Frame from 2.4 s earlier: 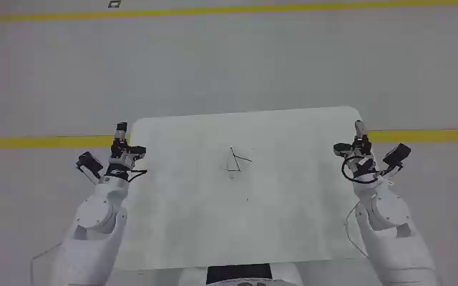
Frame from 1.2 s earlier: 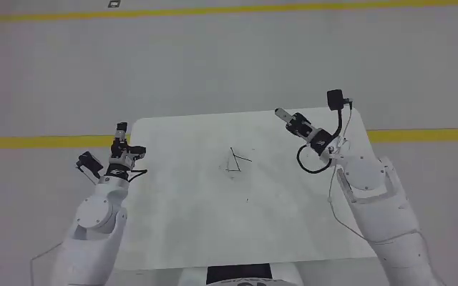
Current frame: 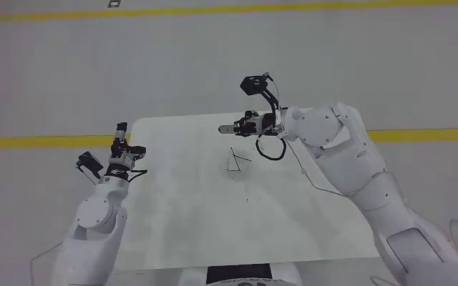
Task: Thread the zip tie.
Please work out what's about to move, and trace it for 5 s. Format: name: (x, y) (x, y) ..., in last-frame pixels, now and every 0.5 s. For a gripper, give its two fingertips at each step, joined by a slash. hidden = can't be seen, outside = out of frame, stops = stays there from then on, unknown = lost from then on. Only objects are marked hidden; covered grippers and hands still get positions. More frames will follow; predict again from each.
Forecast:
robot's right gripper: (218, 132)/(246, 122) (220, 155)/(248, 137) (220, 155)/(248, 137) (220, 155)/(248, 137) (211, 168)/(243, 152) (212, 166)/(244, 150) (206, 170)/(238, 154) (208, 170)/(240, 155) (208, 170)/(240, 156) (211, 167)/(239, 156) (223, 164)/(235, 159)

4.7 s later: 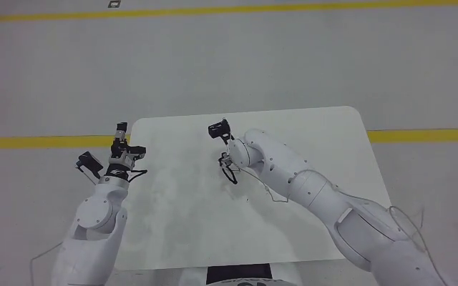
black zip tie: (235, 159) hidden hidden hidden hidden hidden (225, 146) (222, 141) (218, 136) (216, 134) (213, 134)
robot's left gripper: (139, 150)/(122, 125) (139, 150)/(122, 125) (139, 150)/(122, 125) (139, 150)/(122, 125) (139, 150)/(122, 125) (139, 150)/(122, 125) (139, 150)/(122, 125) (137, 139)/(137, 127) (147, 139)/(172, 141) (157, 140)/(187, 151) (168, 145)/(200, 168)
robot's right gripper: (218, 164)/(234, 157) (224, 164)/(235, 159) (225, 165)/(236, 159) (228, 164)/(238, 159) (234, 163)/(235, 162) (227, 156)/(227, 156) (225, 153)/(226, 153) (218, 150)/(219, 150) (215, 140)/(215, 140) (214, 133)/(214, 133) (208, 133)/(208, 133)

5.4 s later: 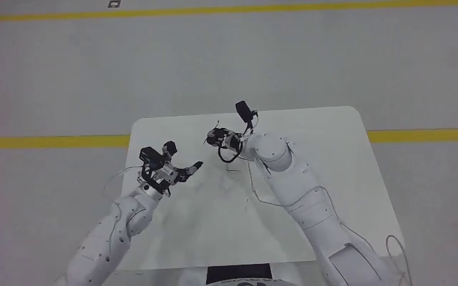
black zip tie: (211, 133) (210, 136) (208, 139) (206, 139) (207, 140) (210, 138) (209, 139) (208, 140) (204, 142) (201, 143) (196, 142)
robot's left gripper: (170, 143)/(201, 165) (174, 139)/(205, 160) (186, 142)/(203, 153) (192, 144)/(204, 152) (195, 145)/(205, 152) (197, 145)/(205, 150) (200, 146)/(204, 149) (203, 149)/(203, 149) (201, 149)/(202, 149) (196, 147)/(197, 147) (183, 139)/(183, 139)
robot's right gripper: (207, 135)/(208, 135) (205, 139)/(205, 139) (204, 142)/(204, 142) (201, 143)/(201, 143) (202, 142)/(203, 143) (206, 141)/(206, 141) (205, 142)/(205, 142) (204, 143)/(204, 143) (200, 136)/(212, 146) (205, 128)/(224, 148) (223, 124)/(233, 147)

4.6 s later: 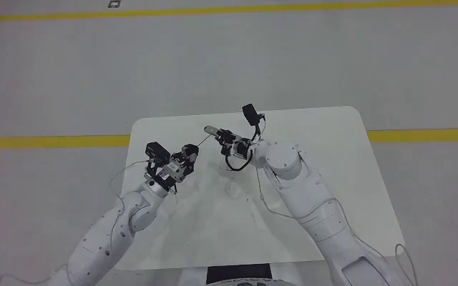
black zip tie: (200, 144) (195, 142) (189, 140) (186, 142) (186, 151) (188, 161) (190, 164) stops
robot's left gripper: (196, 147)/(196, 147) (182, 139)/(182, 139) (184, 143)/(184, 143) (178, 148)/(178, 148) (179, 163)/(179, 163) (178, 166)/(178, 166) (182, 170)/(182, 170) stops
robot's right gripper: (205, 128)/(224, 148) (222, 127)/(231, 150) (223, 129)/(229, 152) (226, 139)/(223, 166) (222, 144)/(222, 166) (218, 141)/(220, 162) (214, 141)/(216, 161) (210, 147)/(211, 163) (205, 156)/(207, 164) (204, 159)/(206, 164) (204, 161)/(204, 162)

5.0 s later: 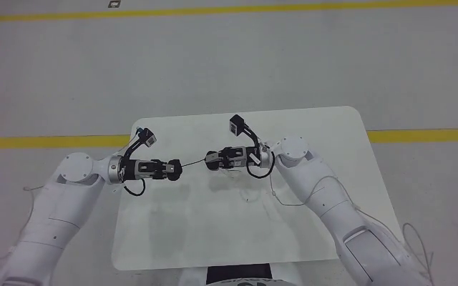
black zip tie: (190, 164) (191, 161) (191, 159) (192, 157) (194, 154) (194, 156) (194, 151) (194, 152) (195, 155) stops
robot's left gripper: (182, 170)/(182, 170) (182, 170)/(182, 170) (179, 174)/(177, 166) (186, 169)/(178, 157) (192, 166)/(182, 154) (195, 165)/(182, 152) (195, 162)/(183, 150) (199, 161)/(185, 150) (199, 160)/(191, 152) stops
robot's right gripper: (204, 161)/(204, 162) (204, 160)/(204, 160) (205, 158)/(205, 158) (206, 153)/(206, 154) (205, 153)/(205, 153) (198, 157)/(198, 157) (201, 150)/(201, 151) (196, 154)/(196, 155) (197, 155)/(197, 155) (199, 156)/(199, 156) (200, 157)/(200, 157)

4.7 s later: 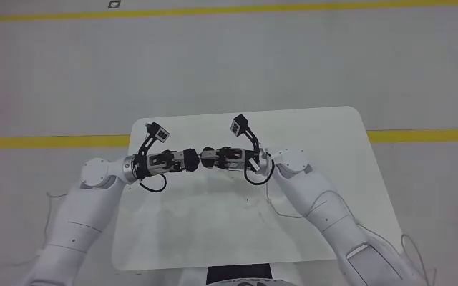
black zip tie: (195, 155) (195, 156) (195, 157) (194, 158) (193, 158) (192, 158) (173, 152) (158, 146) stops
robot's left gripper: (198, 161)/(191, 154) (198, 159)/(193, 154) (199, 159)/(195, 155) (198, 159)/(196, 156) (197, 159)/(197, 158) (194, 159)/(193, 159) (176, 150)/(176, 150) (157, 145)/(157, 145) stops
robot's right gripper: (200, 156)/(200, 157) (201, 158)/(201, 158) (202, 158)/(202, 158) (200, 159)/(200, 159) (201, 158)/(201, 158) (221, 140)/(217, 156) (222, 139)/(218, 157) (203, 160)/(221, 161) (206, 177)/(233, 163) (214, 177)/(237, 150) (213, 182)/(233, 153)

